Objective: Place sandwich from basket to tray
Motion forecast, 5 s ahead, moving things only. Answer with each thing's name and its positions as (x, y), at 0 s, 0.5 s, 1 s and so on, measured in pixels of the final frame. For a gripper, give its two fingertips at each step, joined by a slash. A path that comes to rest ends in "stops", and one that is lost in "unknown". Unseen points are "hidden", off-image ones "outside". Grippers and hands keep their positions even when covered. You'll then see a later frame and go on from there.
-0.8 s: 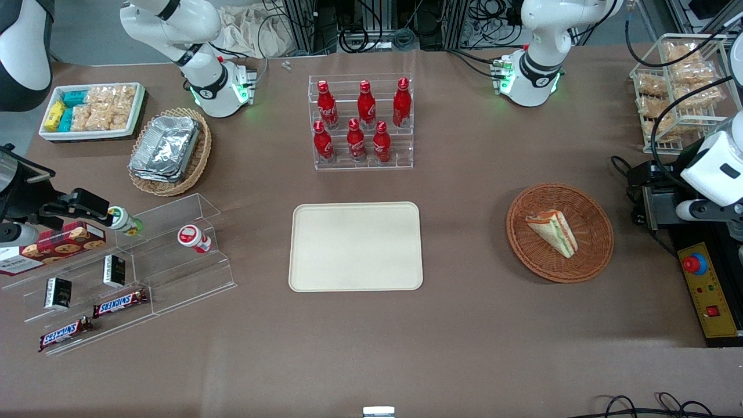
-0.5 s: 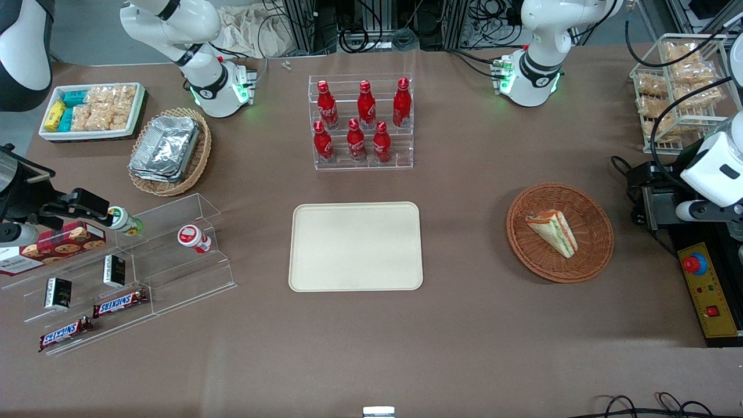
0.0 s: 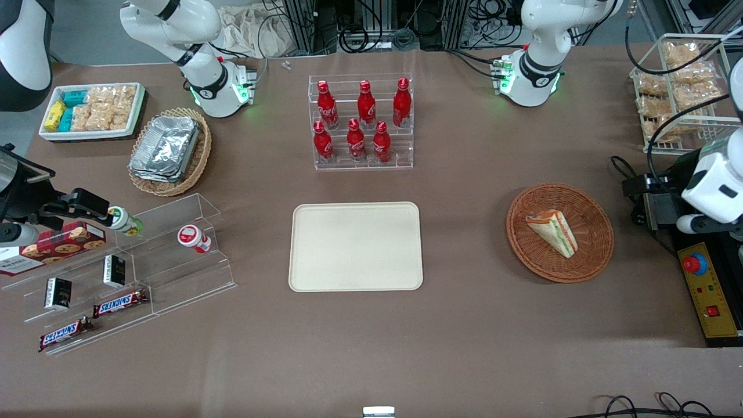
wrapped triangular sandwich: (554, 231) (554, 231) (554, 231) (554, 231) (554, 231) (554, 232) (569, 224) (590, 212) (579, 206) (500, 210) (439, 228)
gripper: (625, 192)/(670, 187) (589, 204)/(626, 194) (564, 215)/(592, 199) (557, 229)/(578, 208) (550, 233)/(568, 212) (546, 232)/(559, 216) (561, 223)/(567, 216) (594, 201)/(600, 197) (580, 194)/(586, 192) (501, 196)/(507, 195) (425, 210)/(431, 210)

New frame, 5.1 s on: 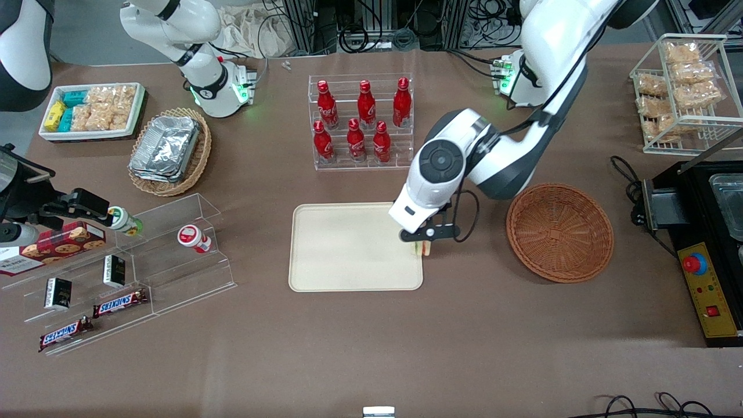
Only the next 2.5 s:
wrapped triangular sandwich: (423, 232) (412, 238) (405, 244) stops
gripper: (417, 214)/(423, 213) (404, 227)/(409, 227) (402, 232)/(408, 231) (401, 235)/(428, 229) (445, 211)/(482, 202) (532, 201)/(578, 198)

